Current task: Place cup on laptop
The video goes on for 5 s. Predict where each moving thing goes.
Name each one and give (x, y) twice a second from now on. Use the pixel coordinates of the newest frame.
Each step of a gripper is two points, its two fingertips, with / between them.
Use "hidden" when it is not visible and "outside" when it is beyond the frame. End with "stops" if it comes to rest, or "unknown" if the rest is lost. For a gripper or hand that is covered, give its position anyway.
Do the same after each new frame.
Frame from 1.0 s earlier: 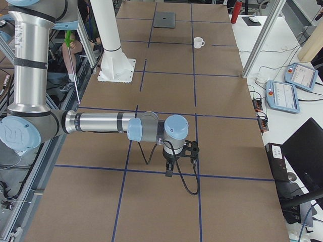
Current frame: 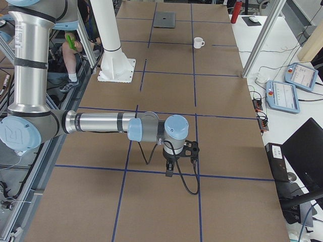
white mug: (199, 43) (199, 43) (199, 43) (199, 43) (199, 43) (199, 43) (199, 43) (199, 43) (199, 42) (201, 34) (192, 26)
right gripper: outside outside (197, 24)/(198, 22) (199, 28)/(199, 26) (202, 35)/(202, 33) (204, 43)/(204, 40) (204, 44)/(205, 42) (204, 44)/(204, 43) (203, 45)/(204, 43) (206, 36)/(206, 35) (197, 29)/(197, 27)

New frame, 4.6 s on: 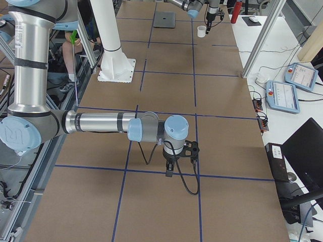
white mug: (202, 31) (189, 25) (177, 18) (167, 13) (166, 14) stops
right gripper: (207, 34)/(207, 32) (194, 27)/(194, 25) (181, 20)/(181, 19) (172, 15)/(172, 14) (171, 16)/(171, 14) (170, 17)/(170, 15) (169, 17)/(169, 15) outside outside outside outside

